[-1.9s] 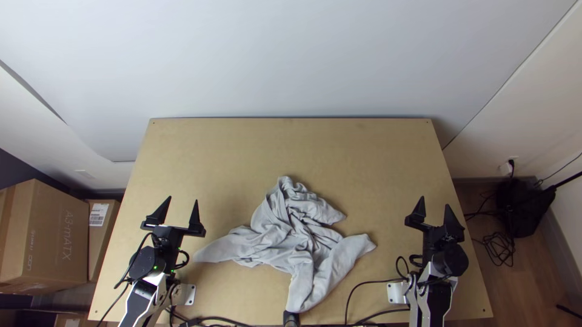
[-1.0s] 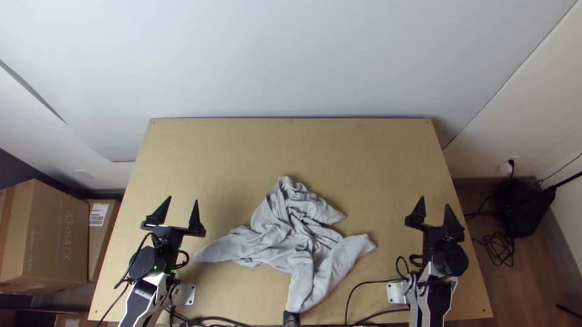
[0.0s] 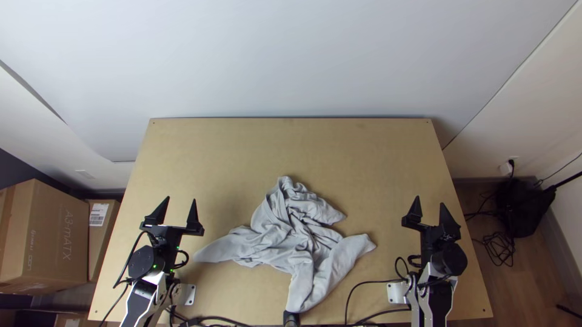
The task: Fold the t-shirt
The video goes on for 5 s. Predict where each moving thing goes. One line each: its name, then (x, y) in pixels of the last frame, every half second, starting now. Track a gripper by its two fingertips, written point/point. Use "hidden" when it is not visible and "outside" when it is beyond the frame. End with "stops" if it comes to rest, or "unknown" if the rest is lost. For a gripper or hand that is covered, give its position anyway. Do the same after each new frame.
grey t-shirt: (293, 243) (293, 243) (293, 243) (293, 243) (293, 243) (293, 243) (293, 243) (293, 243) (294, 243) (296, 243) (307, 232)
robot's left gripper: (171, 196)/(200, 200) (147, 181)/(183, 187) (107, 141)/(153, 149) (100, 141)/(146, 148) (92, 163)/(136, 163) (90, 176)/(133, 174) (96, 180)/(138, 178) (97, 182)/(138, 179) (97, 183)/(139, 181) (112, 189)/(151, 188) (168, 191)/(197, 200)
robot's right gripper: (416, 195)/(443, 202) (430, 179)/(462, 181) (428, 130)/(465, 126) (344, 114)/(375, 110) (279, 177)/(307, 173) (253, 234)/(280, 228) (244, 249)/(271, 243) (240, 250)/(266, 245) (241, 250)/(267, 244) (241, 224)/(267, 220) (268, 156)/(292, 162)

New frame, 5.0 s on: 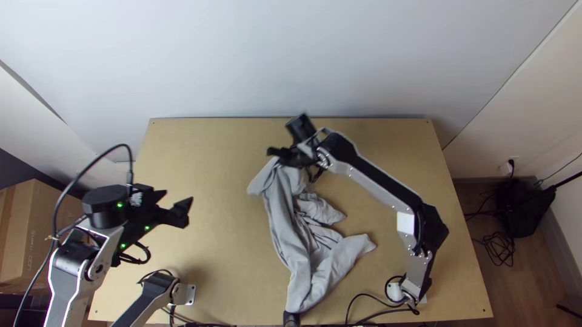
grey t-shirt: (307, 232) (317, 204) (324, 197) (322, 195) (313, 191) (300, 142) (282, 120) (277, 196) (296, 208) (304, 212) (299, 197)
robot's left gripper: (168, 191)/(197, 200) (218, 204)/(239, 221) (254, 205)/(271, 224) (271, 221)/(285, 240) (247, 186)/(266, 197) (179, 121)/(206, 127) (103, 108)/(144, 117) (58, 156)/(103, 170) (197, 198)/(197, 198) (225, 175)/(225, 175) (232, 149)/(232, 149)
robot's right gripper: (268, 156)/(292, 162) (318, 114)/(340, 128) (333, 111)/(354, 126) (335, 113)/(357, 128) (342, 111)/(365, 125) (361, 77)/(388, 89) (420, 54)/(452, 60) (473, 87)/(499, 80) (375, 124)/(400, 128) (359, 128)/(379, 134) (356, 112)/(374, 121)

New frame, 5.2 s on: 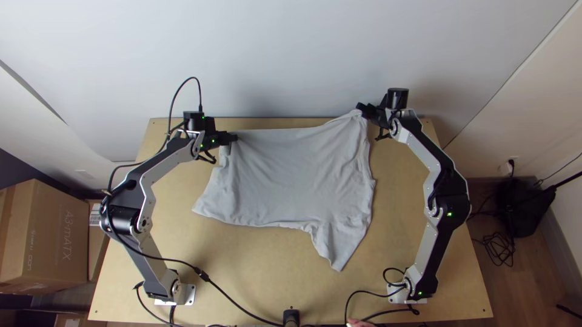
grey t-shirt: (296, 184) (296, 184) (296, 184) (296, 184) (296, 184) (296, 184) (296, 184) (296, 184) (297, 184) (297, 179) (289, 161)
robot's left gripper: (222, 136)/(241, 135) (198, 122)/(218, 116) (181, 133)/(203, 127) (177, 152)/(199, 146) (174, 159)/(197, 153) (174, 169)/(197, 166) (176, 204)/(198, 213) (184, 206)/(203, 215) (192, 203)/(210, 213) (181, 195)/(203, 200) (155, 161)/(182, 162)
robot's right gripper: (357, 104)/(374, 114) (383, 103)/(401, 119) (379, 182)/(401, 194) (367, 216)/(390, 223) (360, 215)/(382, 221) (353, 215)/(374, 219) (355, 215)/(376, 219) (357, 213)/(379, 218) (358, 219)/(380, 225) (364, 213)/(386, 220) (369, 160)/(393, 163)

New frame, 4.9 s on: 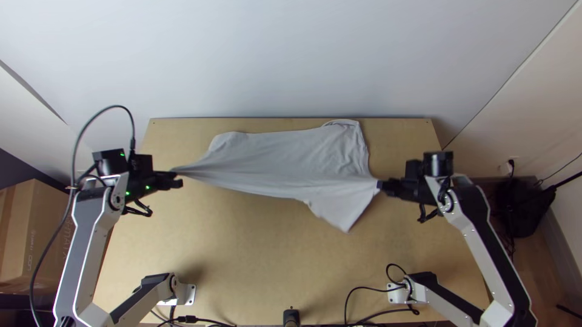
grey t-shirt: (295, 169) (271, 137) (247, 94) (305, 182) (269, 225) (281, 241) (285, 235) (285, 205) (285, 193) (285, 197) (285, 203)
robot's left gripper: (163, 173)/(188, 175) (118, 109)/(150, 105) (43, 51)/(86, 42) outside (71, 148)/(112, 145) (176, 174)/(200, 173) (191, 161)/(212, 158) (195, 130)/(215, 127) (196, 123)/(215, 118) (192, 140)/(211, 135) (189, 158)/(208, 152)
robot's right gripper: (368, 182)/(390, 187) (376, 100)/(402, 101) (412, 32)/(444, 33) outside (424, 115)/(455, 108) (354, 165)/(374, 165) (348, 147)/(367, 150) (349, 126)/(367, 131) (350, 115)/(368, 123) (349, 131)/(367, 139) (351, 150)/(370, 158)

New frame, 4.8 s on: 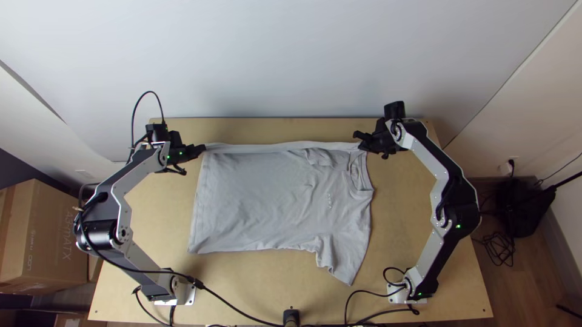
robot's left gripper: (191, 153)/(210, 147) (189, 168)/(208, 162) (179, 166)/(200, 160) (184, 168)/(206, 167) (189, 174)/(212, 173) (188, 178)/(211, 178) (181, 215)/(201, 229) (178, 236)/(192, 257) (184, 239)/(197, 259) (183, 236)/(197, 254) (180, 215)/(195, 231)
robot's right gripper: (350, 142)/(369, 150) (352, 161)/(371, 169) (365, 168)/(386, 177) (364, 224)/(387, 235) (357, 245)/(382, 252) (348, 254)/(372, 256) (346, 253)/(370, 254) (346, 250)/(370, 251) (345, 246)/(370, 248) (359, 234)/(383, 240) (361, 214)/(385, 220)

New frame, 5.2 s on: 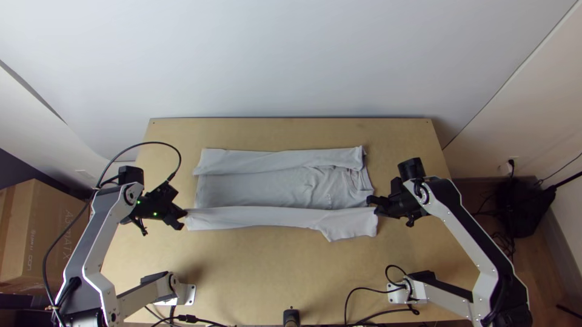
grey t-shirt: (285, 190) (282, 180) (282, 174) (283, 173) (284, 173) (284, 173) (284, 173) (282, 172) (261, 172) (217, 174) (227, 171)
robot's left gripper: (179, 206)/(195, 222) (188, 182)/(188, 182) (195, 159)/(195, 159) (202, 156)/(202, 156) (191, 154)/(207, 161) (181, 159)/(192, 158) (190, 169)/(199, 163) (215, 167)/(226, 162) (180, 166)/(192, 158) (129, 164)/(153, 164) (177, 146)/(201, 157)
robot's right gripper: (363, 209)/(386, 215) (359, 185)/(382, 191) (351, 165)/(373, 171) (347, 156)/(368, 161) (356, 158)/(377, 164) (359, 129)/(375, 144) (367, 109)/(376, 130) (364, 105)/(373, 126) (366, 107)/(377, 127) (363, 122)/(382, 137) (380, 132)/(402, 146)

